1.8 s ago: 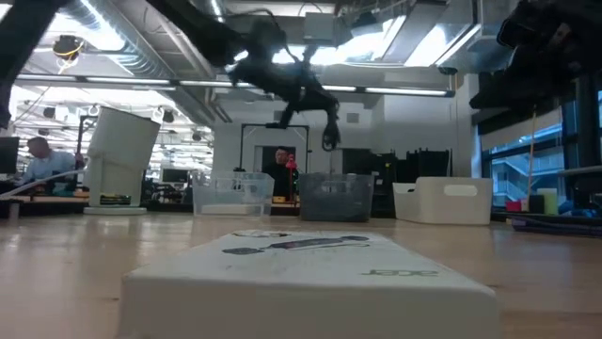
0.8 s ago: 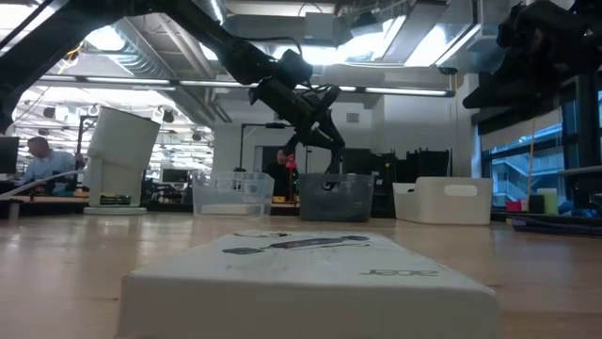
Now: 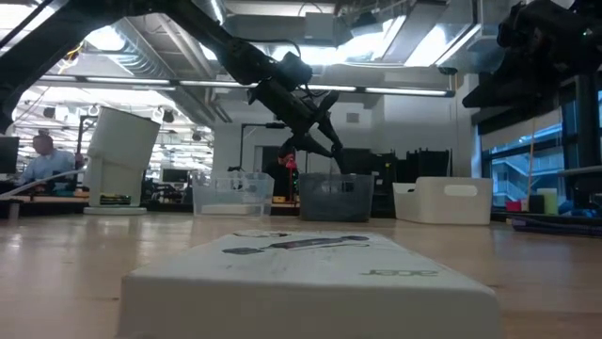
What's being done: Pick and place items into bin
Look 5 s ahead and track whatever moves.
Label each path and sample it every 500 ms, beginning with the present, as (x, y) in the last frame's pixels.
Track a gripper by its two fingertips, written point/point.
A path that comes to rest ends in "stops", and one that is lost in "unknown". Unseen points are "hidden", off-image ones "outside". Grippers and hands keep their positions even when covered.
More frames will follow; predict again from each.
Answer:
robot's left gripper: (332, 157)/(341, 148) (322, 154)/(331, 146) (327, 148)/(336, 140) (334, 125)/(344, 121) (329, 121)/(339, 117) (305, 110)/(305, 110) (232, 80)/(232, 80) (219, 65)/(219, 65) (217, 78)/(217, 78) stops
robot's right gripper: (463, 104)/(463, 105) (463, 104)/(463, 105) (462, 107)/(462, 107) (463, 108)/(463, 108) (462, 105)/(462, 106) (430, 74)/(431, 75) (348, 80)/(353, 82) (327, 131)/(339, 133) (329, 163)/(343, 164) (332, 170)/(343, 171) (337, 171)/(337, 171)

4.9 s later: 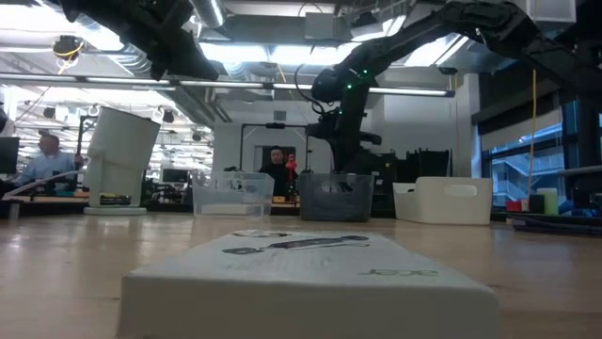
coiled black cable: (336, 187) (336, 187) (336, 187) (336, 187) (336, 187) (335, 183) (331, 171) (337, 185) (347, 196) stops
dark gray plastic bin: (336, 197) (336, 197) (336, 197) (336, 197) (336, 197) (336, 197) (336, 197) (342, 197) (350, 198) stops
robot's right gripper: (336, 171)/(338, 171) (336, 170)/(336, 170) (326, 147)/(326, 147) (326, 164)/(335, 165) (332, 181)/(341, 180) (336, 185)/(337, 185) (328, 162)/(329, 162) (338, 183)/(338, 183) (336, 190)/(343, 190) (335, 151)/(342, 152) (328, 135)/(334, 137)

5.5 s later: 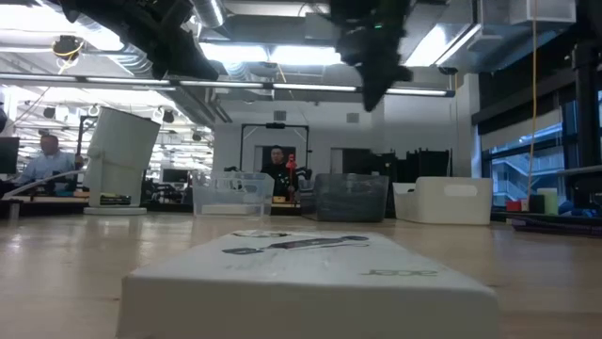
flat dark purple item: (559, 225) (559, 225) (559, 225) (560, 225) (512, 180) (387, 94) (332, 144) (338, 181) (339, 190) (338, 193) (341, 195)
robot's left gripper: (217, 79)/(217, 79) (223, 68)/(223, 68) stops
robot's right gripper: (367, 113)/(368, 113) (464, 119)/(465, 120) (527, 185)/(532, 186) (557, 240)/(566, 239) (507, 214)/(508, 215) (363, 70)/(364, 71) (307, 137)/(308, 137) (312, 179)/(313, 179) (311, 205)/(312, 205) (314, 204)/(315, 204) (311, 195)/(319, 198)

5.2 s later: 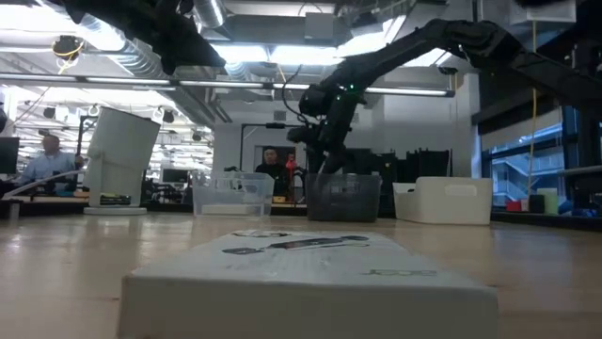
white Acer box: (309, 282) (309, 282) (309, 282) (309, 282) (309, 282) (309, 282) (309, 282) (309, 282) (313, 282) (332, 282) (328, 284)
robot's left gripper: (225, 65)/(225, 65) (225, 65)/(225, 65) (225, 63)/(225, 63) (265, 54)/(265, 54) (259, 69)/(259, 69) (205, 22)/(205, 22) (200, 21)/(203, 13) (192, 165)/(212, 145) (203, 233)/(225, 218) (216, 265)/(234, 254) (210, 266)/(223, 258)
robot's right gripper: (310, 183)/(318, 186) (329, 139)/(334, 141) (362, 99)/(364, 101) (394, 118)/(395, 121) (390, 101)/(390, 101) (398, 98)/(398, 98) (404, 105)/(413, 113) (445, 105)/(473, 142) (411, 174)/(457, 229) (412, 177)/(458, 231) (394, 216)/(452, 282)

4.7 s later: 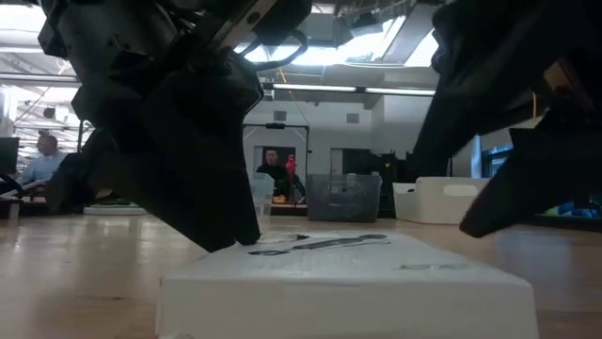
white Acer box: (340, 282) (320, 285) (301, 282) (297, 276) (230, 245) (226, 215) (268, 221) (393, 149) (385, 93) (355, 66) (338, 43)
robot's left gripper: (216, 263)/(232, 254) (204, 267)/(213, 262) (193, 270)/(196, 268) (190, 272)/(193, 270) (184, 274)/(187, 272) (176, 266)/(178, 264) (178, 216)/(186, 207) (174, 100)/(175, 90) (222, 70)/(224, 66) (271, 95)/(276, 91) (304, 59)/(306, 54)
robot's right gripper: (415, 180)/(465, 235) (387, 226)/(446, 294) (359, 202)/(418, 276) (364, 199)/(424, 276) (292, 241)/(349, 317) (260, 226)/(288, 263) (273, 207)/(291, 230) (392, 151)/(401, 161) (367, 79)/(371, 84) (339, 77)/(341, 82) (331, 40)/(332, 45)

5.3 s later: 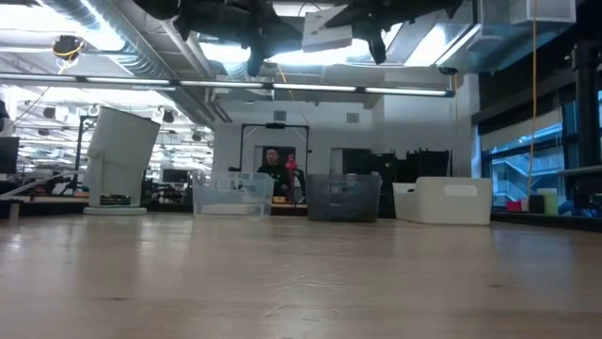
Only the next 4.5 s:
robot's left gripper: (303, 46)/(305, 37) (303, 32)/(304, 18) (305, 31)/(305, 20) (306, 29)/(307, 18) (306, 35)/(307, 23) (304, 34)/(306, 22) (301, 34)/(303, 22) (311, 33)/(313, 20) stops
robot's right gripper: (326, 28)/(327, 33) (323, 24)/(324, 29) (321, 22)/(322, 27) (321, 19)/(322, 24) (321, 18)/(321, 24) (324, 24)/(325, 30) (328, 22)/(329, 28) (323, 14)/(324, 20) (324, 15)/(324, 21) (324, 15)/(325, 26)

